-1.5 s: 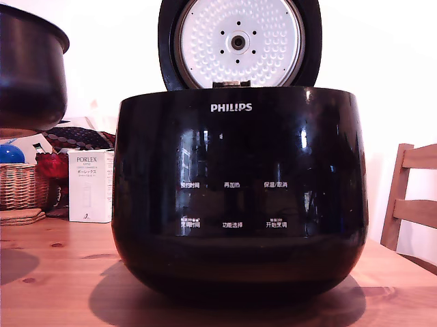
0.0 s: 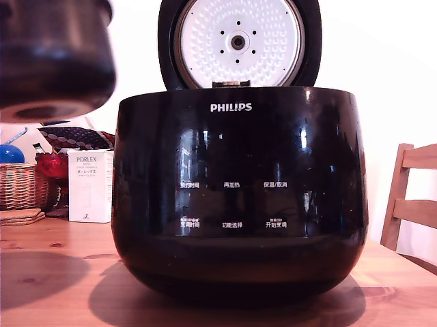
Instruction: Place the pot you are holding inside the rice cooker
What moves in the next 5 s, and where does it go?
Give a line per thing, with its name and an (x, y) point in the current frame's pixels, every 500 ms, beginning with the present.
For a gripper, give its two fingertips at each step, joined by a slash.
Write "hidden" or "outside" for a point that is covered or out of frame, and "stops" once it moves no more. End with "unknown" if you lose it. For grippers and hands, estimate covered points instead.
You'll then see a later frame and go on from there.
black inner pot: (40, 52) (84, 42) (138, 35) (186, 34) (231, 41) (229, 59) (225, 63) (227, 72) (231, 87) (234, 102) (237, 109)
black gripper: outside outside outside outside outside (218, 19)/(223, 16) (213, 24)/(218, 20) (216, 38)/(221, 34) (224, 65)/(227, 60) (228, 81)/(231, 76) (232, 89)/(234, 84)

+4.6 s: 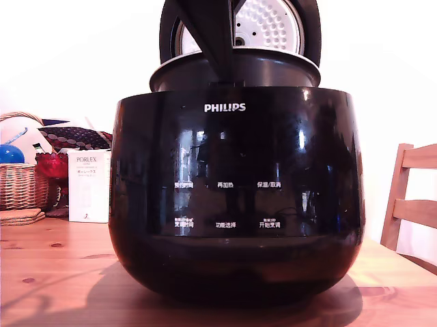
black inner pot: (235, 105) (237, 111) (238, 110) (239, 112) (239, 114) (239, 115) (238, 125) (236, 136) stops
black gripper: (229, 85)/(231, 80) (233, 90)/(235, 85) (235, 86)/(237, 82) (236, 87)/(238, 84) (236, 90)/(238, 87) (237, 91)/(239, 87) (239, 93)/(240, 89) (240, 95)/(241, 91) (229, 72)/(231, 68) (216, 46)/(219, 42) (159, 16)/(165, 10)

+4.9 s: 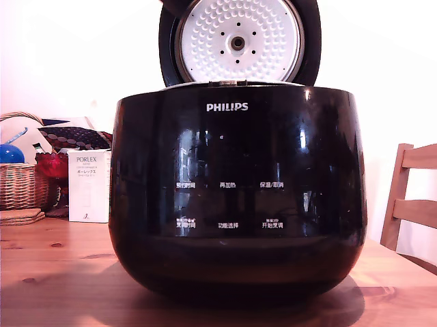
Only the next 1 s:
black gripper: (179, 18)/(187, 11) (94, 11)/(97, 7) (57, 20)/(63, 18)

